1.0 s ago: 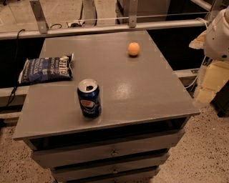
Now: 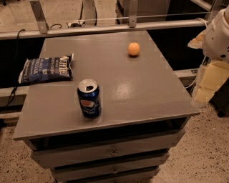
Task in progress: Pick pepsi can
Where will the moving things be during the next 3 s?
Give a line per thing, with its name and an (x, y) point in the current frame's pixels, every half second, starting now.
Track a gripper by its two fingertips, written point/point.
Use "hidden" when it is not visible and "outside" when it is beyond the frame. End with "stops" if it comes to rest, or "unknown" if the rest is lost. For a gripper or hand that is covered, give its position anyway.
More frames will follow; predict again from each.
blue pepsi can: (89, 99) (89, 99) (89, 99) (89, 99) (89, 99) (90, 97) (93, 93)
robot gripper: (196, 104)/(189, 45) (163, 106)/(162, 53) (122, 112)/(125, 64) (103, 113)/(108, 67) (89, 117)/(97, 72) (84, 110)/(91, 79) (88, 97)/(92, 85)

